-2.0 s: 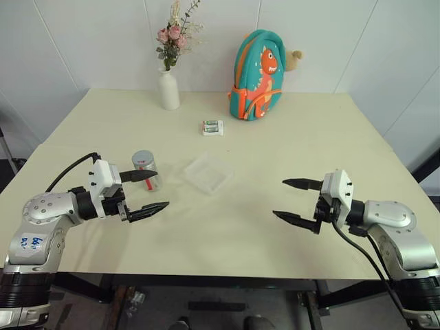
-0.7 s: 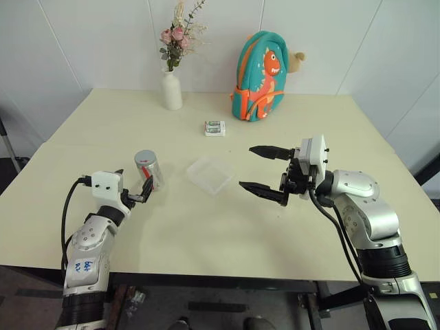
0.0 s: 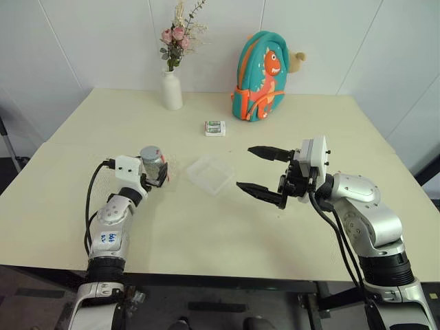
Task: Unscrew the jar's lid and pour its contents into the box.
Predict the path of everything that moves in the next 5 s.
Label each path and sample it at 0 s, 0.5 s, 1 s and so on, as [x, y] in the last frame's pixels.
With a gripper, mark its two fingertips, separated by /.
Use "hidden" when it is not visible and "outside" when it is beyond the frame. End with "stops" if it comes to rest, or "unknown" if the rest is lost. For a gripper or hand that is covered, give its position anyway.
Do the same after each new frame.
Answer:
silver jar with red stripe: [155, 168] [155, 168] [155, 168] [155, 168] [155, 168] [155, 168] [154, 164] [154, 165] [160, 182] stops
gray lid with red arrow: [151, 153] [151, 153] [151, 153] [151, 153] [151, 153] [151, 153] [149, 149] [149, 150] [156, 168] stops
left gripper: [140, 157]/[167, 162] [138, 161]/[167, 164] [140, 161]/[169, 160] [137, 155]/[165, 151] [138, 156]/[167, 152] [140, 157]/[168, 155] [143, 156]/[167, 157] [144, 156]/[168, 162] [155, 172]/[173, 184] [153, 172]/[175, 190] [148, 175]/[168, 194]
right gripper: [247, 149]/[236, 183] [247, 150]/[235, 184] [244, 152]/[234, 186] [243, 154]/[234, 187] [244, 156]/[235, 189] [245, 157]/[236, 190] [245, 160]/[237, 192] [245, 162]/[236, 193] [243, 163]/[233, 193] stops

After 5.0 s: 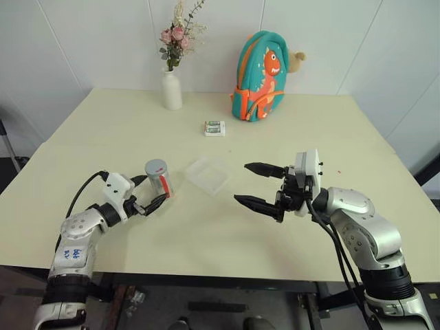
silver jar with red stripe: [159, 181] [162, 180] [162, 179] [162, 179] [162, 179] [161, 179] [160, 174] [161, 154] [190, 174] [210, 177] [214, 177]
gray lid with red arrow: [156, 167] [158, 166] [158, 165] [158, 165] [158, 165] [157, 165] [156, 158] [154, 135] [188, 155] [210, 160] [215, 159]
left gripper: [148, 175]/[168, 194] [137, 185]/[166, 190] [143, 174]/[173, 173] [143, 171]/[174, 169] [146, 168]/[178, 167] [144, 168]/[172, 166] [148, 162]/[171, 163] [159, 139]/[179, 148] [196, 158]/[207, 175] [218, 163]/[226, 182] [222, 163]/[230, 181]
right gripper: [244, 166]/[234, 196] [241, 171]/[232, 201] [247, 172]/[242, 205] [248, 172]/[243, 204] [247, 173]/[243, 205] [247, 174]/[243, 206] [247, 174]/[242, 205] [246, 172]/[239, 202] [234, 141]/[220, 166] [219, 140]/[201, 163] [212, 145]/[198, 165]

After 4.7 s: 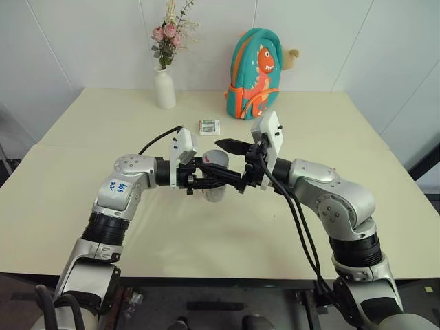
silver jar with red stripe: [214, 177] [214, 177] [217, 180] [222, 192] [221, 191] [218, 190] [217, 190] [217, 186] [217, 182] [221, 179] [224, 178]
gray lid with red arrow: [215, 160] [215, 159] [218, 162] [224, 174] [222, 170] [219, 169] [217, 170] [218, 166] [219, 162] [223, 159] [225, 158]
left gripper: [223, 164]/[230, 182] [222, 162]/[230, 181] [225, 166]/[233, 184] [231, 179]/[240, 200] [229, 178]/[238, 198] [227, 176]/[236, 196] [225, 175]/[234, 195] [225, 172]/[235, 191] [226, 169]/[235, 188] [230, 165]/[239, 183] [232, 164]/[242, 183]
right gripper: [214, 142]/[197, 164] [211, 147]/[200, 165] [211, 153]/[206, 171] [215, 164]/[216, 185] [216, 161]/[216, 194] [210, 153]/[207, 187] [203, 144]/[198, 176] [224, 143]/[221, 170] [245, 142]/[243, 165] [209, 140]/[205, 169] [215, 138]/[210, 166]

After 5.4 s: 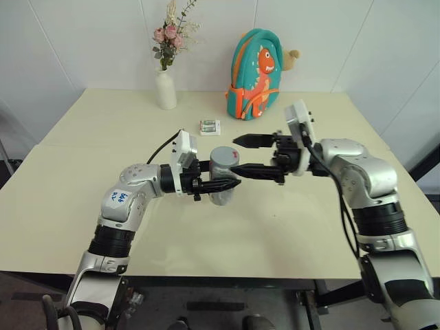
silver jar with red stripe: [223, 177] [223, 178] [224, 179] [224, 178] [225, 177] [224, 179] [224, 179] [223, 179] [216, 179] [202, 162] [185, 157]
gray lid with red arrow: [225, 157] [225, 157] [225, 158] [226, 157] [226, 156] [225, 158] [225, 158] [232, 148] [264, 127] [291, 186] [285, 196]
left gripper: [232, 164]/[241, 181] [232, 164]/[242, 182] [232, 164]/[243, 183] [233, 164]/[243, 182] [233, 164]/[243, 181] [232, 165]/[243, 184] [232, 165]/[243, 183] [231, 166]/[242, 183] [223, 167]/[235, 183] [208, 150]/[221, 162] [189, 146]/[204, 157]
right gripper: [232, 141]/[229, 168] [227, 145]/[224, 170] [208, 147]/[203, 172] [231, 144]/[227, 166] [254, 141]/[250, 160] [240, 147]/[240, 168] [221, 145]/[221, 167] [226, 140]/[224, 157] [263, 122]/[254, 132] [294, 178]/[279, 189] [275, 168]/[260, 186]

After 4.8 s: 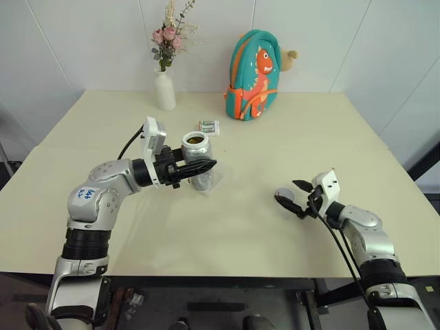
silver jar with red stripe: [198, 161] [166, 151] [176, 153] [189, 139] [201, 126] [188, 117] [139, 145] [125, 160] [117, 164] [119, 163] [126, 164]
left gripper: [203, 150]/[217, 162] [168, 140]/[183, 151] [175, 145]/[192, 157] [192, 133]/[206, 142] [208, 120]/[219, 128] [193, 116]/[201, 110] [131, 137]/[149, 137] [113, 149]/[135, 150] [101, 154]/[128, 159] [91, 172]/[120, 184] [95, 175]/[122, 192]
right gripper: [291, 181]/[274, 196] [250, 147]/[240, 171] [245, 161]/[235, 184] [245, 161]/[234, 183] [246, 161]/[233, 181] [247, 163]/[234, 182] [252, 164]/[239, 184] [255, 165]/[242, 186] [254, 167]/[240, 189] [262, 166]/[249, 188] [271, 165]/[258, 187]

